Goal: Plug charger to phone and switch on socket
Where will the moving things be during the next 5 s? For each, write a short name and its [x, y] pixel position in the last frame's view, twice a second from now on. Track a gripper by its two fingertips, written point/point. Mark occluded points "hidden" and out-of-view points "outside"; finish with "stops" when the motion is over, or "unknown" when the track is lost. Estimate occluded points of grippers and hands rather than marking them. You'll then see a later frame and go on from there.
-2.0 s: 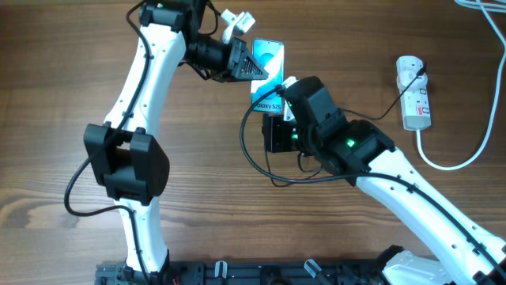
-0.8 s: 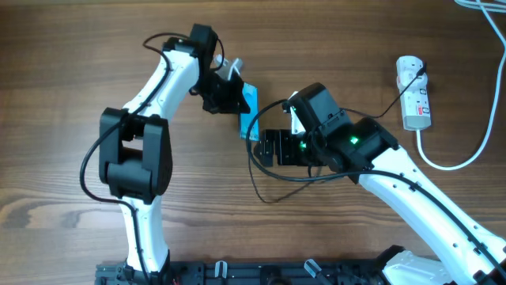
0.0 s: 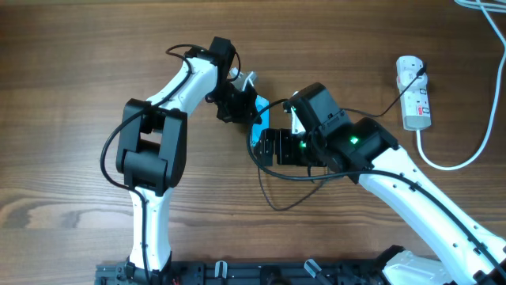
robot's left gripper: [260, 123]/[260, 123] [249, 123]/[259, 122] [235, 124]/[265, 118] [181, 81]/[223, 72] [172, 78]/[215, 68] stops
robot's right gripper: [256, 151]/[293, 152] [256, 151]/[293, 152] [266, 153]/[305, 156] [334, 119]/[374, 136] [463, 77]/[495, 110] [450, 90]/[482, 115] [433, 94]/[461, 119] [428, 91]/[454, 116] [424, 90]/[449, 116] [419, 99]/[444, 126] [426, 92]/[459, 122]

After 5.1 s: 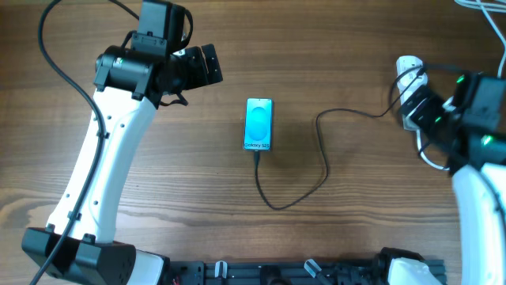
robot's left gripper: [172, 78]/[214, 68] [172, 79]/[214, 68] [172, 78]/[214, 68] [172, 78]/[214, 68] [171, 78]/[214, 68] [171, 78]/[214, 68] [171, 78]/[214, 68] [171, 78]/[214, 68] [171, 78]/[214, 68] [167, 100]/[209, 90] [158, 142]/[198, 136]
robot's right gripper: [411, 100]/[447, 127] [382, 134]/[422, 151] [358, 172]/[394, 186] [356, 154]/[394, 161] [349, 149]/[385, 143] [349, 150]/[389, 143] [356, 148]/[398, 142] stops

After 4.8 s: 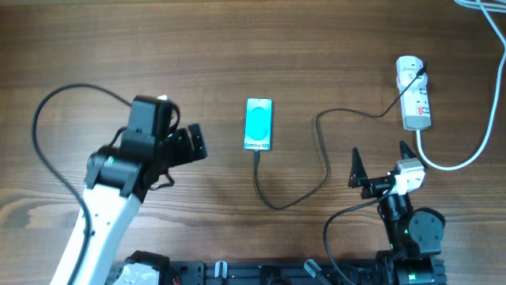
robot's left gripper: [159, 149]/[200, 139] [165, 145]/[205, 150] [158, 152]/[198, 162] [155, 147]/[194, 155] [147, 148]/[185, 151] [137, 152]/[178, 151] stops

